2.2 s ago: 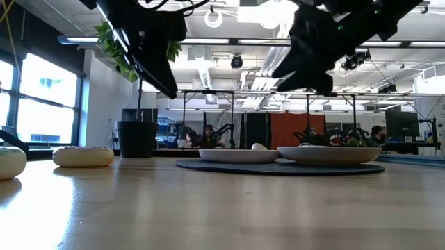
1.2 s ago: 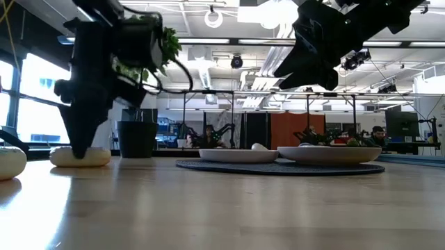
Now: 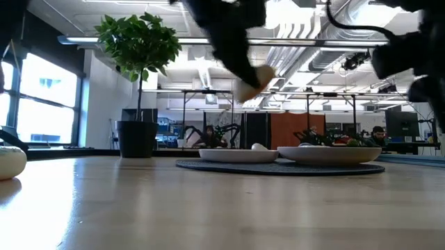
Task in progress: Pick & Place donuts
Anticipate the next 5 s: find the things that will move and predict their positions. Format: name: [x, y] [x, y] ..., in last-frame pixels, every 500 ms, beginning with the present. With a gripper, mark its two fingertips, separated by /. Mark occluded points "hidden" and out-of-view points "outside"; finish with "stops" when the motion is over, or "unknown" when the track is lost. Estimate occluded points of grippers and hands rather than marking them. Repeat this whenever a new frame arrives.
white frosted donut: [255, 83] [295, 116] [317, 133] [328, 146] stops
white frosted donut: [6, 163] [6, 163] [6, 163] [6, 163] [6, 163] [6, 163] [15, 158] [63, 134] [111, 110] [145, 90] [177, 69]
robot's left gripper: [256, 87]/[256, 87] [300, 121]/[301, 122] [304, 122]/[309, 124] [297, 121]/[303, 124] [210, 71]/[208, 66] [152, 84]/[138, 72] [27, 161]/outside [38, 170]/outside [111, 128]/[110, 127] [203, 49]/[203, 48] [204, 74]/[204, 74]
robot's right gripper: outside outside outside [377, 96]/[379, 101] [374, 94]/[375, 99] [352, 85]/[356, 92] [350, 83]/[352, 89] [316, 51]/[306, 49] [280, 84]/[267, 74] [248, 59]/[242, 46] [242, 55]/[237, 43]

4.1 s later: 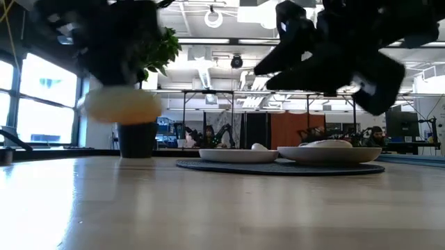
white frosted donut: [120, 106] [152, 86] [183, 65] [202, 54] [199, 56] [200, 56] [219, 40] [221, 47] [227, 69] [295, 97] [340, 117]
robot's left gripper: [135, 110]/[134, 109] [205, 43]/[205, 43] [205, 72]/[205, 71] [203, 71]/[203, 70] [201, 73]/[201, 72] [202, 73]/[202, 72] [222, 56]/[222, 55] [225, 54]/[225, 52] [230, 72]/[232, 55] [231, 79]/[235, 66] [231, 79]/[234, 67]
robot's right gripper: [268, 84]/[257, 72] [244, 58]/[240, 45] [241, 56]/[237, 45] [243, 54]/[238, 43] [243, 36]/[238, 28] [243, 46]/[234, 35] [248, 34]/[235, 22] [248, 43]/[240, 35] [247, 53]/[246, 52] [277, 99]/[277, 98] [344, 106]/[344, 106]

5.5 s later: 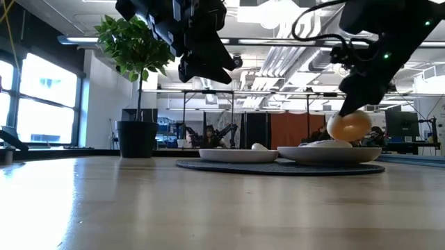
white frosted donut: [349, 126] [350, 135] [352, 144] stops
robot's left gripper: [230, 81]/[234, 69] [225, 86]/[228, 75] [199, 68]/[202, 58] [150, 33]/[149, 24] [120, 32]/[114, 23] [118, 41]/[112, 33] [120, 57]/[114, 49] [118, 65]/[111, 58] stops
robot's right gripper: [342, 113]/[343, 113] [333, 128]/[337, 122] [305, 77]/[306, 77] [320, 53]/[316, 58] [357, 14]/[347, 22] [367, 20]/[356, 28] [354, 31]/[347, 37] [353, 39]/[346, 46] stops

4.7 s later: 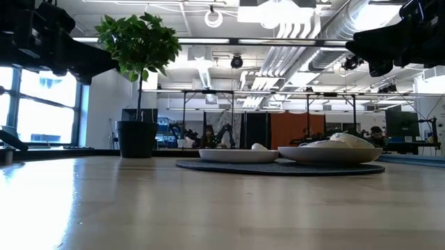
robot's left gripper: [118, 65]/[111, 58] [118, 65]/[111, 59] [118, 65]/[111, 59] [113, 61]/[104, 53] [111, 60]/[101, 52] stops

